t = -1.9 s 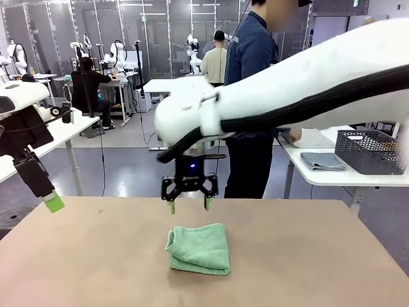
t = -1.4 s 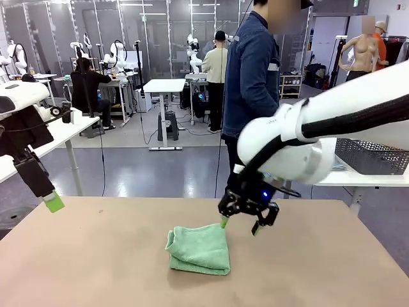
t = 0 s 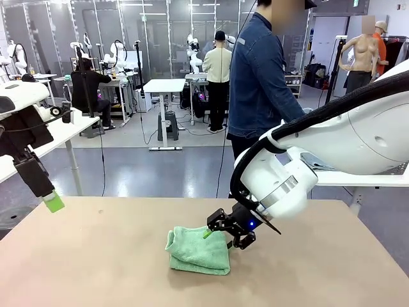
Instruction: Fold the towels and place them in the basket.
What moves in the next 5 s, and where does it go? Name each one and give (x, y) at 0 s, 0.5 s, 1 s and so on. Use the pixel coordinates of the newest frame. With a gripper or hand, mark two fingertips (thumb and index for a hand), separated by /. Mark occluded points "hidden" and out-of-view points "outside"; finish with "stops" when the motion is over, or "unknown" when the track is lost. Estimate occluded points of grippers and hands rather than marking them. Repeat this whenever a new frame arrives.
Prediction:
folded green towel: (199, 250) (190, 251) (189, 251) (188, 251) (212, 248) (266, 247) (323, 251) (342, 252) (343, 254) stops
light gray towel: hidden hidden hidden (297, 124) (297, 130) (298, 133) (299, 133) (298, 133) (305, 134) (322, 146) (329, 158)
hand on the left: outside outside outside outside (280, 134)/(278, 139) (284, 134)/(280, 139) (300, 132)/(297, 137) (308, 132)/(305, 137) (316, 130)/(313, 136) (335, 144)/(331, 149) (337, 159)/(334, 165)
hand on the right: outside outside outside (295, 112)/(303, 110) (298, 124)/(306, 122) (297, 130)/(306, 129) (297, 127)/(307, 126) outside outside outside outside
robot's right gripper: (215, 248)/(209, 244) (210, 249)/(210, 249) (209, 251)/(208, 250) (209, 251)/(207, 250) (217, 244)/(216, 243) (276, 238)/(275, 237) (346, 249)/(345, 248) (369, 247)/(355, 242) (374, 243)/(354, 237) (377, 239)/(350, 231) (380, 242)/(352, 234)

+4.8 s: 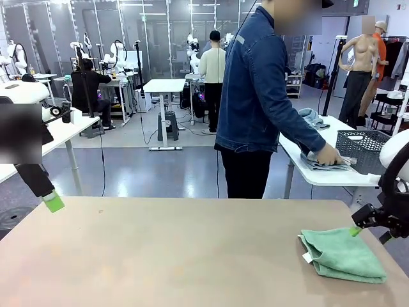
green towel with loop: hidden (300, 122) (300, 122) (300, 119) (304, 101) (281, 100) (223, 143) (195, 172) (184, 187) (177, 265) (178, 269)
hand on the left: (342, 159)/(339, 164) (330, 159)/(328, 166) (296, 159)/(293, 166) (269, 160)/(265, 166) (252, 158)/(249, 164) (230, 136)/(229, 141) (201, 117)/(204, 123) (169, 144)/(172, 149) (138, 154)/(134, 165) (136, 214)/(131, 228) (146, 223)/(144, 235)
hand on the right: outside outside outside (292, 111)/(297, 112) (301, 83)/(307, 81) (280, 67)/(287, 65) (234, 104)/(238, 108) (218, 143)/(216, 150) (240, 152)/(238, 166) (238, 212)/(237, 227) (230, 223)/(229, 235)
robot's right gripper: (380, 242)/(352, 233) (380, 242)/(352, 234) (383, 236)/(356, 229) outside/(403, 187) outside outside outside stops

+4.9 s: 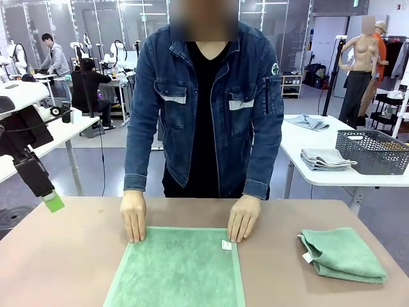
green towel with loop: (177, 273) (183, 250) stops
blue-gray towel: (308, 122) (308, 122) (308, 122) (308, 122) (308, 122) (308, 122) hidden hidden hidden hidden (295, 135)
hand on the left: (144, 227)/(142, 240) (150, 208)/(149, 217) (148, 193)/(145, 204) (155, 187)/(153, 192) (203, 189)/(199, 195) (232, 180)/(227, 185) outside outside outside outside (288, 137)/(283, 143)
hand on the right: (230, 227)/(229, 239) (229, 207)/(229, 216) (236, 185)/(244, 193) (251, 157)/(255, 161) outside (265, 132)/(270, 136) outside outside outside outside outside
robot's left gripper: (57, 207)/(50, 191) (57, 207)/(50, 191) (57, 207)/(50, 191) (57, 207)/(50, 191) (57, 208)/(50, 192) (58, 232)/(67, 202) (71, 254)/(81, 223) (72, 254)/(83, 223) (89, 271)/(102, 243) (99, 298)/(114, 267) (113, 301)/(122, 271)
robot's right gripper: outside outside outside outside outside (317, 178)/(322, 217) (274, 204)/(279, 240) (273, 203)/(278, 239) (261, 228)/(264, 261) (242, 248)/(245, 282) (237, 257)/(243, 291)

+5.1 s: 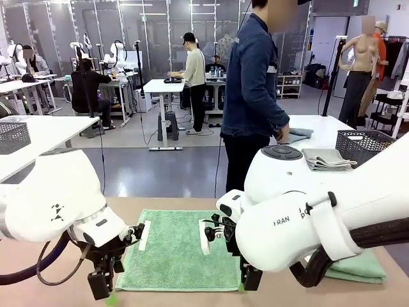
blue-gray towel: (295, 135) (315, 113) (321, 130) (304, 137) (303, 135) (305, 134) (306, 135) (307, 136) (307, 135) (305, 132) (298, 125)
hand on the left: (288, 137)/(283, 143) (334, 90)/(332, 97) (321, 123)/(318, 130) (295, 136)/(291, 141) (321, 126)/(316, 132) (329, 130)/(325, 136) (329, 134)/(324, 139) (312, 141)/(308, 147) (284, 151)/(280, 157) (276, 155)/(273, 161) (278, 155)/(274, 161)
hand on the right: outside (314, 79)/(319, 79) outside outside outside outside outside outside (291, 127)/(297, 127) (287, 122)/(294, 120) (289, 110)/(296, 109)
robot's left gripper: (114, 303)/(122, 273) (114, 306)/(122, 276) (118, 306)/(126, 278) (119, 306)/(127, 279) (123, 300)/(127, 285) (123, 293)/(125, 287) (124, 290)/(124, 290) (120, 287)/(120, 287) (116, 296)/(120, 281) (117, 297)/(122, 281) (119, 293)/(120, 287)
robot's right gripper: (237, 259)/(242, 292) (237, 270)/(243, 303) (237, 274)/(242, 306) (237, 274)/(242, 305) (238, 290)/(238, 293) (236, 283)/(237, 290) (236, 285)/(236, 287) (236, 286)/(236, 288) (234, 278)/(235, 280) (235, 281)/(235, 283) (235, 283)/(236, 285)

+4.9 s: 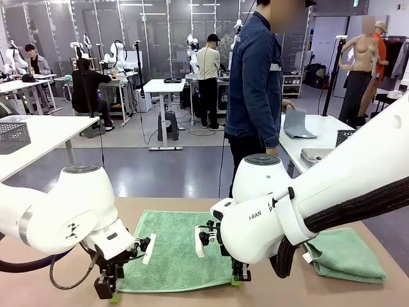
green towel with loop: (183, 251) (183, 251) (182, 251) (178, 253) (176, 254) (180, 250) (183, 246) (181, 243) stops
blue-gray towel: (298, 125) (298, 125) (300, 130) (300, 132) (300, 132) hidden hidden hidden hidden (326, 152) (326, 153)
hand on the left: (278, 155)/(274, 161) (277, 157)/(273, 162) (276, 157)/(272, 163) outside outside outside outside outside outside (339, 157)/(331, 161) outside
hand on the right: (288, 109)/(295, 107) (293, 114)/(300, 114) (299, 124)/(309, 124) (300, 124)/(308, 126) (302, 124)/(307, 127) outside outside outside outside outside outside
robot's left gripper: (118, 292)/(119, 291) (120, 289)/(123, 281) (122, 285)/(122, 283) (115, 278)/(116, 276) (116, 264)/(117, 262) (139, 233)/(139, 232) (141, 222)/(141, 221) (136, 223)/(136, 222) (138, 224)/(137, 221) (141, 225)/(137, 212) (136, 227)/(130, 214)
robot's right gripper: (235, 283)/(236, 285) (235, 283)/(236, 285) (235, 281)/(235, 283) (229, 267)/(230, 270) (227, 258)/(228, 260) (225, 236)/(225, 238) (228, 222)/(228, 224) (228, 221)/(228, 222) (226, 222)/(226, 224) (227, 210)/(226, 224) (237, 200)/(232, 218)

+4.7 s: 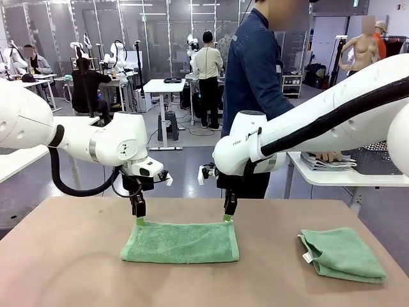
green towel with loop: (181, 242) (181, 242) (181, 242) (181, 242) (181, 242) (181, 242) (181, 242) (181, 242) (181, 243) (182, 243) (193, 241)
robot's left gripper: (140, 223)/(135, 210) (132, 236)/(122, 222) (120, 254)/(109, 238) (124, 242)/(113, 228) (92, 170)/(81, 156) outside outside stops
robot's right gripper: (228, 207)/(227, 219) (243, 201)/(232, 218) (247, 209)/(230, 226) (249, 211)/(231, 226) (248, 231)/(222, 234) (243, 238)/(216, 238) (244, 242)/(217, 242) (239, 245)/(220, 244) (234, 244)/(222, 244) (224, 245)/(223, 245) (239, 238)/(237, 239)

